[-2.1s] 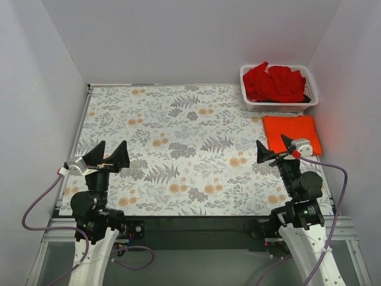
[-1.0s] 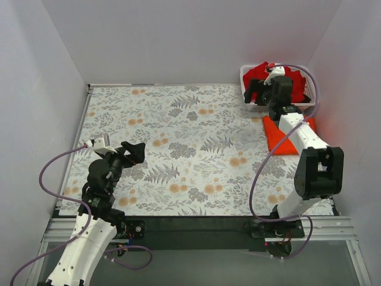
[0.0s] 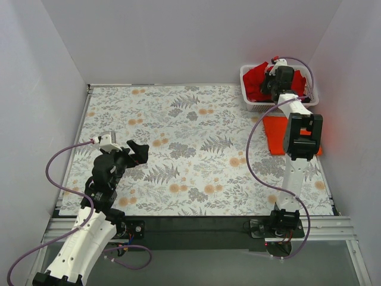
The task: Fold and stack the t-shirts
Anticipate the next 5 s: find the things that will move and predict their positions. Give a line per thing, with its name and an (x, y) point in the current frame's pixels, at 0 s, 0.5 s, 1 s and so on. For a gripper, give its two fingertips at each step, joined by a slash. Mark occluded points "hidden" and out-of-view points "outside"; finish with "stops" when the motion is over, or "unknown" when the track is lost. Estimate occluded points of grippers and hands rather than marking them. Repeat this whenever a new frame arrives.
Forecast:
red t-shirt: (274, 84) (262, 87) (214, 111) (192, 136) (192, 136) (192, 136) (192, 136) (193, 145) (192, 157) (190, 165) (189, 164)
robot's left gripper: (130, 148)/(148, 145) (129, 147)/(147, 144) (127, 146)/(145, 144) (131, 148)/(148, 144) (135, 152)/(152, 148) (137, 152)/(154, 149) (137, 152)/(154, 149) (133, 151)/(151, 147) (130, 152)/(148, 146) (138, 151)/(154, 146) (149, 163)/(157, 159)
robot's right gripper: (261, 84)/(261, 84) (246, 53)/(246, 53) (149, 119)/(159, 108) (206, 116)/(219, 110) (211, 127)/(222, 125) (206, 120)/(216, 120) (209, 120)/(209, 120) (177, 164)/(177, 164) (199, 207)/(199, 205) (212, 161)/(222, 156) (215, 168)/(224, 164)

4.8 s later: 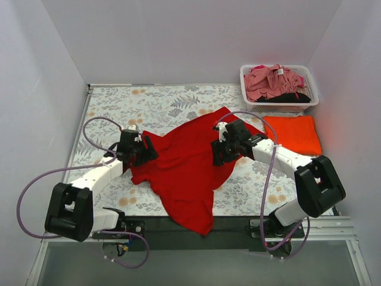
red t-shirt: (189, 165) (188, 163) (174, 138) (171, 135) (171, 134) (171, 134) (171, 132) stops
robot's left gripper: (147, 160)/(158, 155) (144, 149)/(152, 144) (138, 113)/(150, 110) (133, 108)/(150, 104) (125, 146)/(141, 136) (131, 165)/(138, 159) (129, 154)/(136, 150) (121, 149)/(132, 141) (122, 179)/(130, 171) (125, 182)/(133, 175) (128, 178)/(128, 178)
robot's right gripper: (213, 164)/(222, 159) (215, 169)/(224, 164) (198, 178)/(206, 172) (204, 164)/(214, 158) (230, 144)/(242, 144) (228, 147)/(236, 147) (234, 146)/(240, 146) (234, 141)/(245, 142) (226, 146)/(241, 145) (228, 150)/(242, 148) (230, 151)/(245, 150)

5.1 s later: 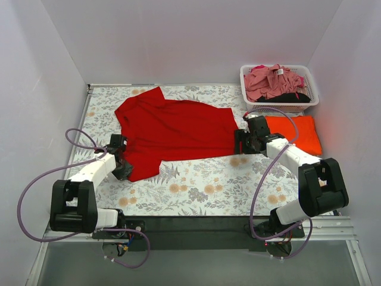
red t-shirt: (173, 131) (173, 130) (173, 130) (173, 130) (172, 129) (171, 124) (166, 108) (170, 136) (175, 166) (178, 162) (180, 157)
robot's left gripper: (128, 178)/(128, 178) (125, 167)/(125, 167) (125, 165)/(125, 165) (125, 163)/(125, 163) (125, 162)/(125, 162) (119, 141)/(119, 141) (66, 94)/(66, 94) (14, 76)/(14, 76) (118, 97)/(118, 97) (130, 108)/(130, 108) (126, 99)/(126, 99)
robot's right gripper: (234, 150)/(249, 150) (240, 149)/(253, 151) (240, 148)/(252, 151) (242, 148)/(252, 149) (243, 148)/(243, 148) (243, 132)/(243, 132) (263, 94)/(263, 94) (289, 77)/(289, 77) (241, 109)/(241, 109) (241, 110)/(241, 110) (241, 101)/(241, 101)

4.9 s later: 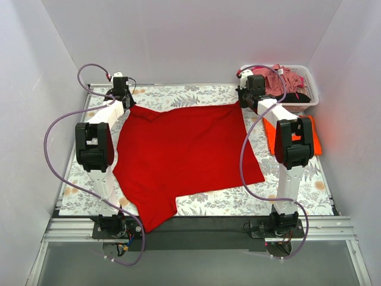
robot's left gripper: (128, 103)/(128, 103) (121, 97)/(121, 97) (124, 91)/(124, 91) (123, 98)/(123, 98) (131, 110)/(131, 110) (122, 99)/(122, 99) (123, 97)/(123, 97) (125, 107)/(125, 107) (122, 115)/(122, 115) (123, 133)/(123, 133) (126, 144)/(126, 144)
robot's right gripper: (241, 101)/(241, 101) (241, 101)/(241, 101) (242, 99)/(242, 99) (243, 100)/(243, 100) (242, 102)/(242, 102) (243, 99)/(243, 99) (241, 98)/(241, 98) (239, 99)/(239, 99) (241, 102)/(241, 102) (242, 107)/(242, 107) (241, 112)/(241, 112)

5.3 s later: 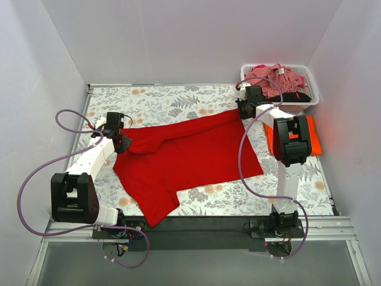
robot's left gripper: (126, 148)/(126, 148) (124, 142)/(124, 142) (124, 144)/(124, 144) (124, 152)/(124, 152) (122, 147)/(122, 147) (124, 155)/(125, 154) (109, 150)/(115, 141) (115, 137)/(120, 131) (115, 134)/(115, 134) (108, 134)/(113, 128) (105, 130)/(116, 118)
robot's right gripper: (241, 115)/(241, 115) (243, 117)/(243, 117) (243, 119)/(243, 119) (243, 121)/(243, 121) (242, 121)/(242, 121) (241, 122)/(244, 122) (235, 113)/(245, 113) (229, 110)/(235, 110) (227, 113)/(232, 113) (227, 112)/(233, 113) (214, 109)/(222, 107)

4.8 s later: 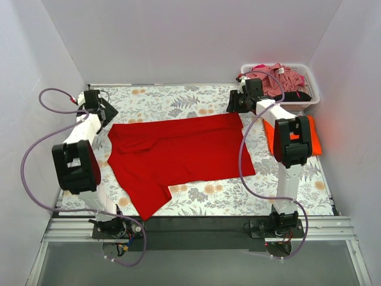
robot's left gripper: (103, 127)/(113, 116) (111, 153)/(122, 141) (111, 153)/(122, 141) (111, 154)/(122, 143) (112, 154)/(123, 143) (112, 154)/(123, 144) (116, 153)/(123, 145) (120, 158)/(128, 149) (124, 155)/(130, 149) (128, 150)/(129, 149) (127, 157)/(130, 155)
robot's right gripper: (226, 109)/(234, 109) (178, 131)/(183, 124) (156, 154)/(160, 145) (148, 147)/(152, 138) (146, 151)/(149, 142) (149, 147)/(149, 146) (149, 145)/(149, 145) (149, 143)/(149, 143) (149, 144)/(149, 144) (150, 145)/(150, 145) (152, 147)/(153, 147)

